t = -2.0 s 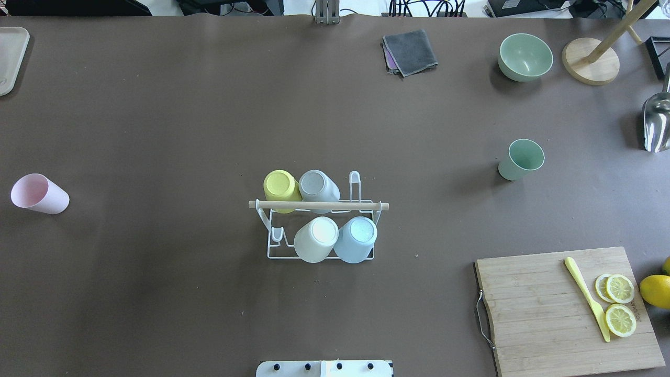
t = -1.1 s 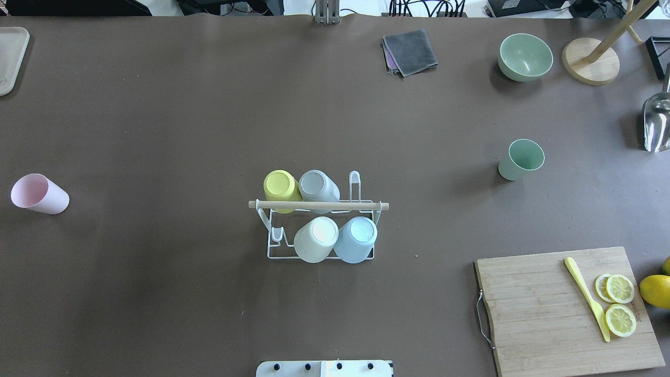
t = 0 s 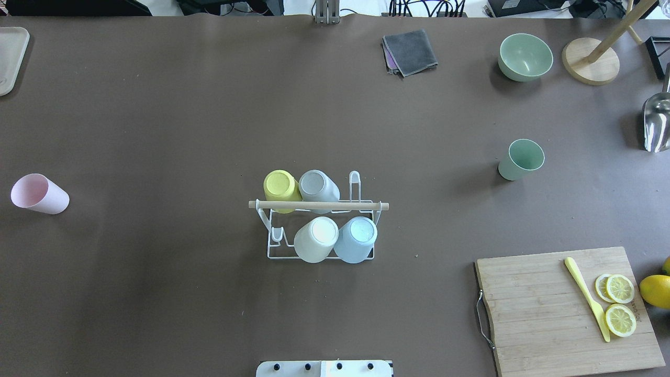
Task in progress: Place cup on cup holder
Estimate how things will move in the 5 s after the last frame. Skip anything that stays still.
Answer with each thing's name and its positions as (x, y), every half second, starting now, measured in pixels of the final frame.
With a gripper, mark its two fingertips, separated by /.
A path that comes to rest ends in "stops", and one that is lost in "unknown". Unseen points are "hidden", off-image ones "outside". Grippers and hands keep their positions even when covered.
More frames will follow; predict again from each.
robot's left gripper: outside outside outside outside outside outside outside/(17, 121) (10, 130)/(51, 140) (34, 141)/(69, 155) (48, 151)/(81, 166) (52, 165)/(84, 180)
robot's right gripper: outside outside outside outside (651, 107)/outside (591, 116)/(629, 96) (532, 108)/(564, 86) (499, 141)/(524, 115) (492, 165)/(512, 138) (499, 173)/(515, 145) (506, 183)/(520, 154)

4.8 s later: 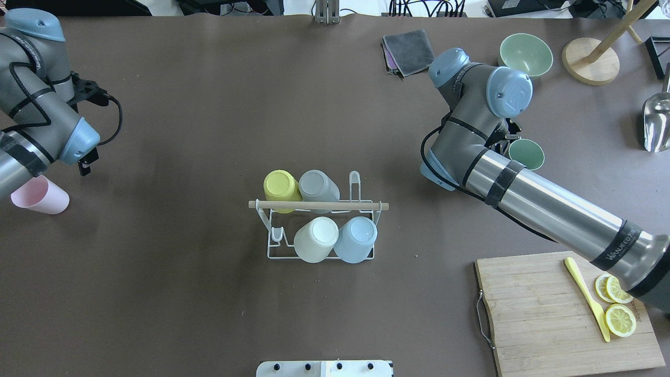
pink cup: (40, 194) (40, 194) (40, 194) (40, 194) (40, 194) (38, 194) (36, 195) (22, 176) (10, 156) (6, 119) (24, 98)
mint green cup: (521, 159) (529, 160) (543, 157) (557, 154) (606, 134) hidden (598, 114) (585, 114) (572, 112) (552, 105) (543, 90)
robot's left gripper: (52, 158)/(84, 173) (50, 170)/(81, 184) (47, 174)/(79, 188) (40, 179)/(72, 193) (37, 184)/(69, 199) (35, 188)/(66, 203) (37, 193)/(61, 205) (30, 191)/(51, 202) (13, 155)/(31, 169) (8, 119)/(26, 135) (19, 93)/(36, 111)
robot's right gripper: (503, 179)/(518, 151) (511, 185)/(524, 156) (517, 188)/(529, 159) (544, 176)/(551, 153) (589, 158)/(595, 135) (597, 144)/(604, 124) (576, 133)/(581, 112) (558, 133)/(560, 111) (548, 132)/(545, 109) (531, 124)/(527, 98) (519, 109)/(517, 79)

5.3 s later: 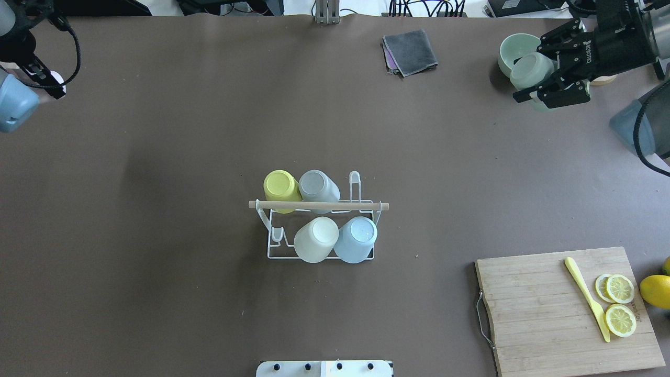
pink cup: (35, 84) (117, 80) (182, 90) (217, 118) (235, 125) (259, 178) (262, 224) (271, 223) (273, 218) stops
mint green cup: (537, 81) (527, 56) (512, 29) (451, 75) (396, 102) (360, 130) (345, 148) (344, 157) (347, 162) (347, 164) (347, 168)
robot's left gripper: (43, 74)/(61, 94) (124, 62)/(141, 82) (188, 72)/(204, 88) (222, 97)/(233, 117) (240, 102)/(250, 126) (266, 155)/(278, 183) (265, 199)/(280, 231) (277, 197)/(293, 227) (277, 191)/(294, 220) stops
robot's right gripper: (512, 96)/(513, 65) (501, 68)/(508, 40) (481, 33)/(496, 13) (420, 68)/(433, 49) (360, 99)/(375, 77) (329, 128)/(345, 104) (314, 153)/(331, 128) (315, 161)/(331, 136) (317, 165)/(333, 140) (318, 168)/(333, 143) (317, 171)/(332, 146)

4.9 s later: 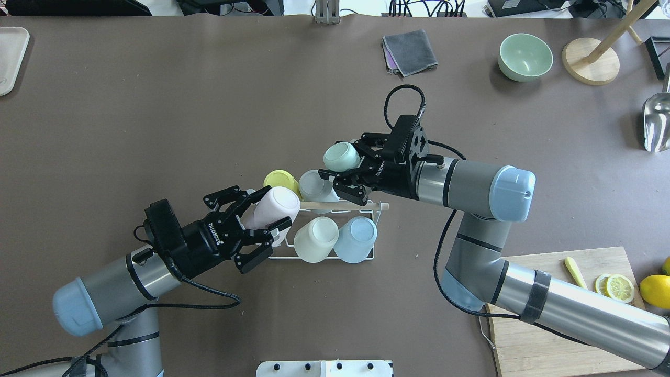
pink cup: (270, 216) (273, 227) (275, 239) (277, 247) stops
mint green cup: (347, 167) (350, 172) (353, 178) stops
robot's left gripper: (274, 190)/(291, 218) (276, 196)/(293, 224) (270, 201)/(289, 233) (265, 200)/(288, 240) (266, 166)/(291, 206) (244, 82)/(270, 119) (177, 56)/(200, 85) (139, 48)/(167, 69) (55, 116)/(88, 134) outside/(29, 164) outside
robot's right gripper: (317, 170)/(333, 145) (318, 171)/(333, 146) (332, 179)/(353, 145) (332, 177)/(354, 145) (335, 171)/(356, 140) (348, 156)/(369, 127) (376, 142)/(397, 116) (422, 126)/(446, 107) (445, 119)/(475, 105) (452, 122)/(485, 109) (495, 121)/(537, 112)

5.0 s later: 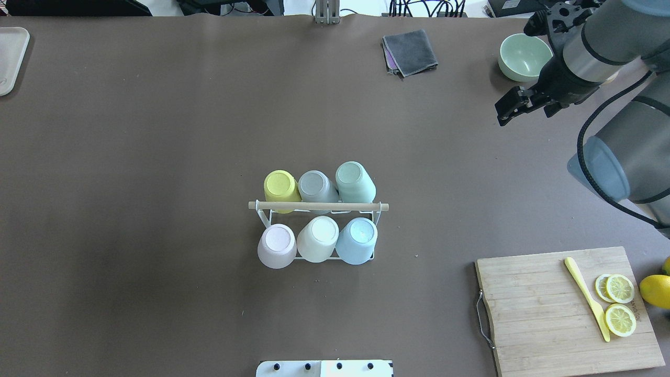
robot's right gripper: (500, 121)/(543, 112) (572, 122)/(618, 121) (663, 145)/outside outside outside outside outside outside outside stops

